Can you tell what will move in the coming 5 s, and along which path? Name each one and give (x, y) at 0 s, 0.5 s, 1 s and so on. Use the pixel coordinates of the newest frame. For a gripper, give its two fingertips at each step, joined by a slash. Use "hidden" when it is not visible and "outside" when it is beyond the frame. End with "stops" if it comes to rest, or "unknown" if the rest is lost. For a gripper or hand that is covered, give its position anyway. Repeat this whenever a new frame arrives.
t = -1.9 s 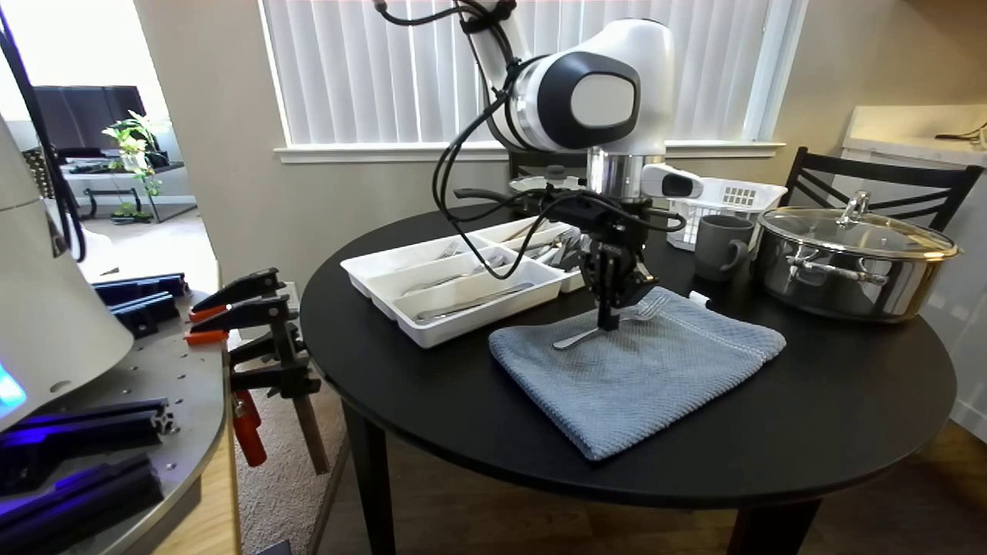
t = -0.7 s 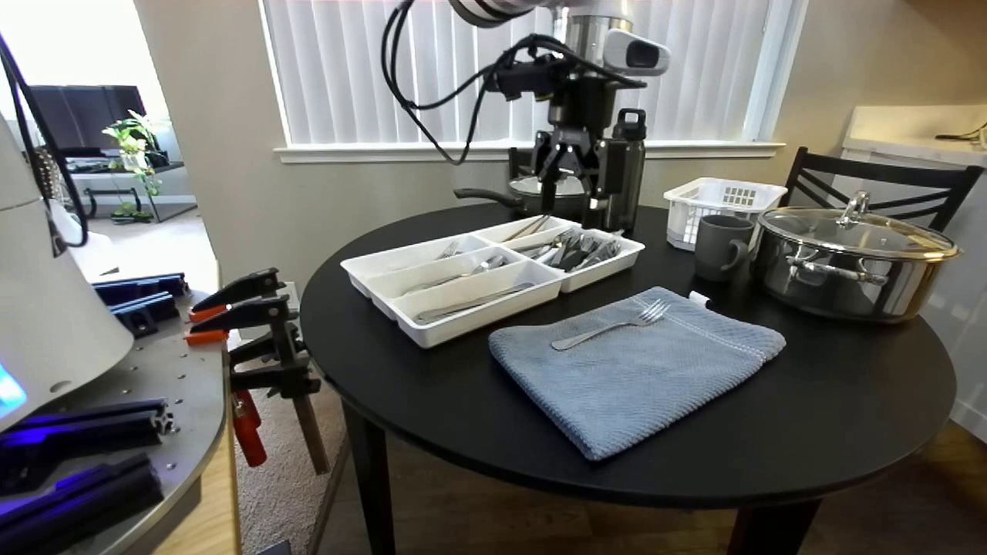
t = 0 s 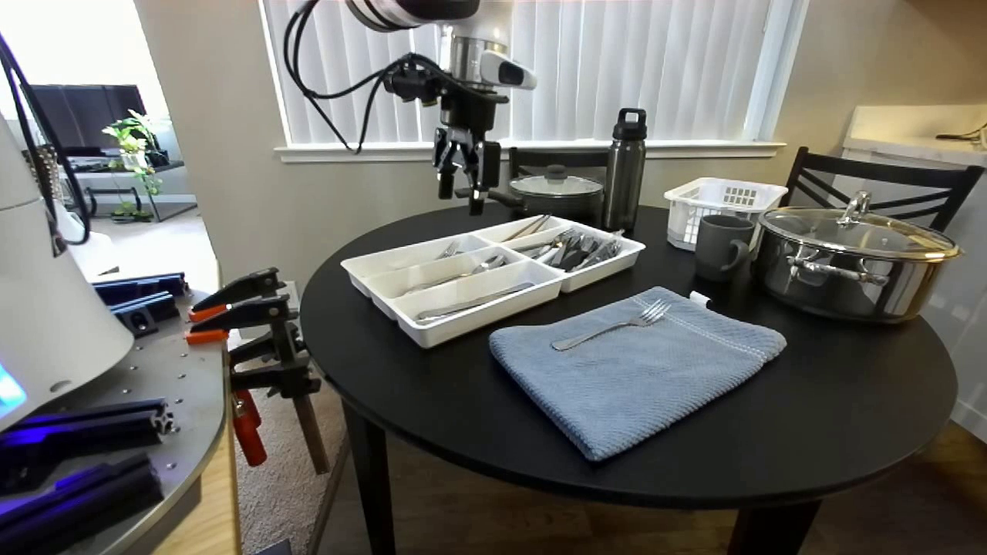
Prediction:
gripper: (474, 216)/(446, 201) (443, 237)/(421, 222) (443, 271)/(432, 259) (444, 286)/(438, 279) (456, 290)/(444, 277) (466, 277)/(455, 268) (459, 278)/(458, 277) (466, 285)/(466, 284) (466, 283)/(466, 283) (472, 276)/(472, 276) (470, 271)/(469, 271)

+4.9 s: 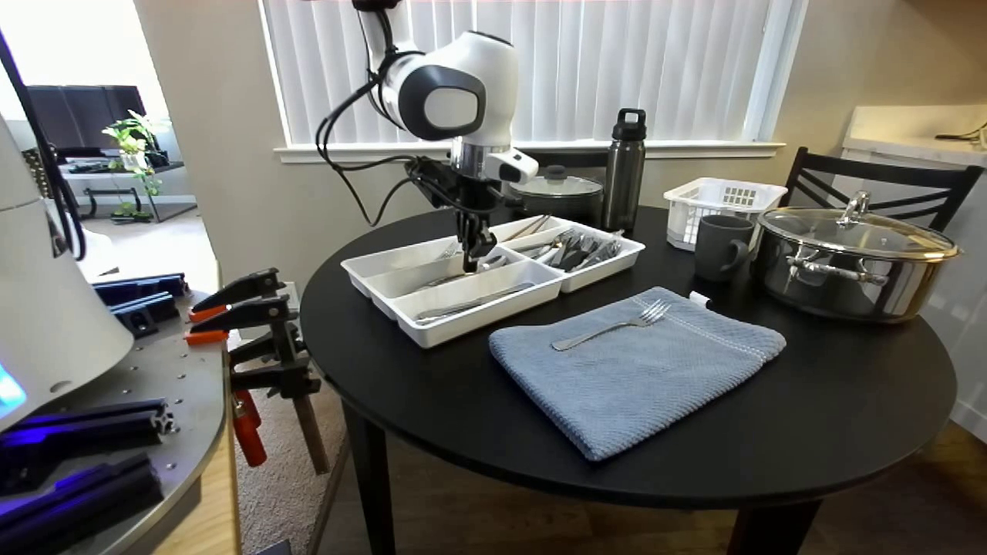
silver spoon: (461, 276) (461, 276) (461, 276) (461, 275) (461, 274) (466, 264) (476, 242) (485, 220) (559, 251) (614, 298) (629, 328)
gripper: (470, 271)/(470, 271) (470, 274)/(467, 270) (468, 275)/(465, 271) (472, 278)/(466, 270) (469, 279)/(467, 277) (469, 278)/(468, 277) (476, 244)/(475, 242) (484, 217)/(482, 216) (581, 250)/(577, 250) (629, 313)/(625, 312) (645, 338)/(642, 337)

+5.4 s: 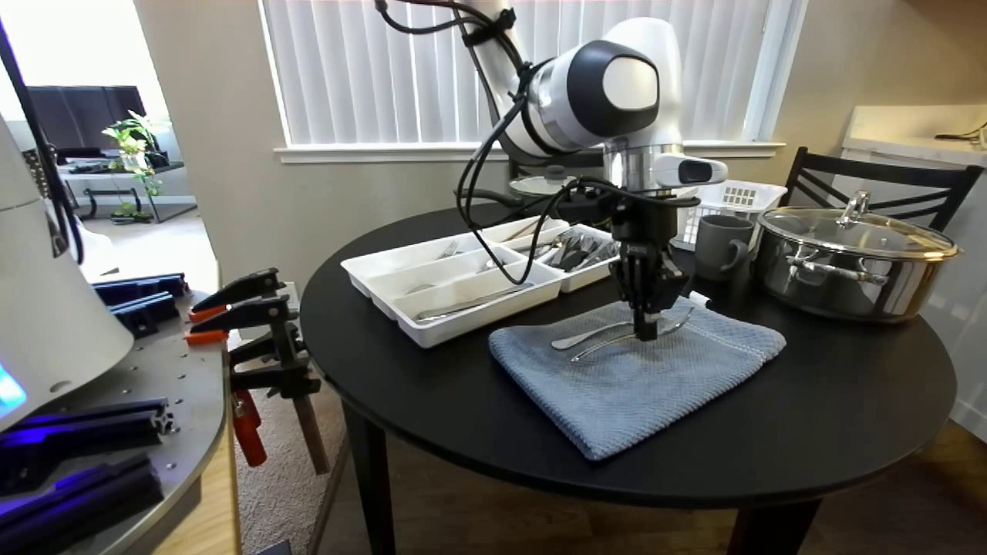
gripper: (648, 340)/(645, 339) (650, 333)/(647, 332) (653, 323)/(637, 315) (659, 264)/(626, 253) (566, 225)/(536, 213) (494, 240)/(471, 225) (470, 265)/(460, 256) (465, 294)/(457, 285) (475, 302)/(468, 294) (482, 311)/(474, 301) (480, 315)/(472, 305)

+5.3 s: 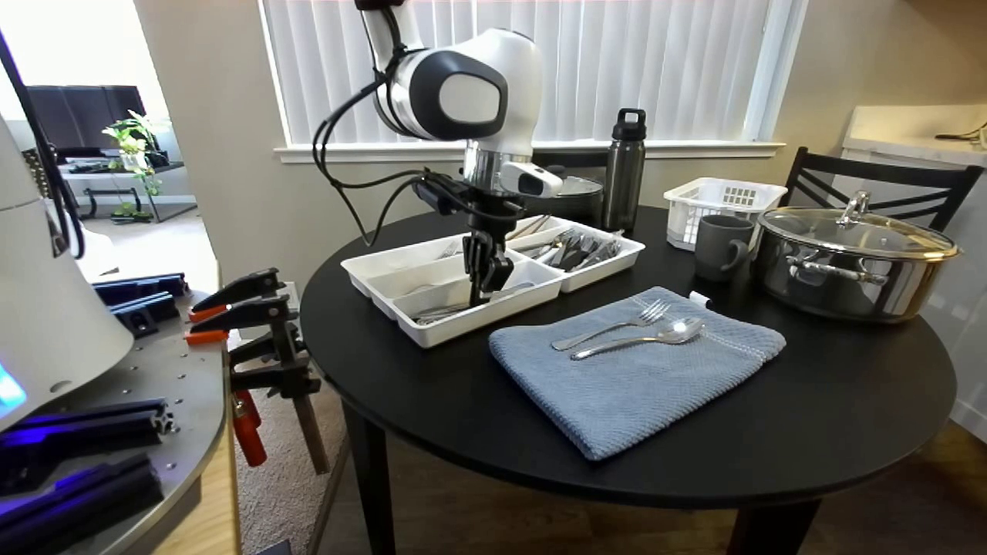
silver table knife: (472, 304) (472, 304) (472, 304) (473, 304) (477, 304) (481, 302) (487, 296) (484, 286) (480, 284) (481, 279) (494, 273)
gripper: (481, 312)/(477, 307) (480, 309)/(480, 309) (482, 310)/(481, 308) (489, 313)/(475, 301) (485, 316)/(471, 304) (483, 315)/(478, 311) (493, 302)/(490, 300) (480, 291)/(477, 289) (479, 292)/(476, 290) (479, 294)/(476, 292) (481, 275)/(478, 273)

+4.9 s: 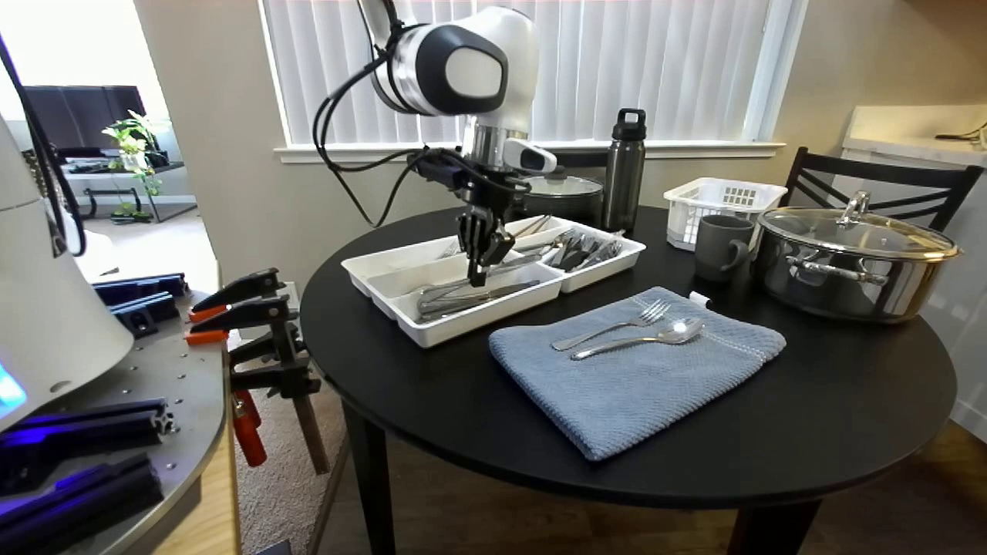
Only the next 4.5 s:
silver table knife: (481, 276) (529, 267) (577, 257) (612, 323) (646, 357) (677, 359) (673, 362) (667, 372) stops
gripper: (477, 287)/(474, 285) (509, 241)/(505, 240) (578, 267)/(572, 267) (608, 339)/(603, 338) (650, 371)/(644, 370) (679, 370)/(673, 369) (671, 369)/(666, 368) (683, 340)/(660, 338) (695, 246)/(650, 249) (681, 196)/(638, 196)

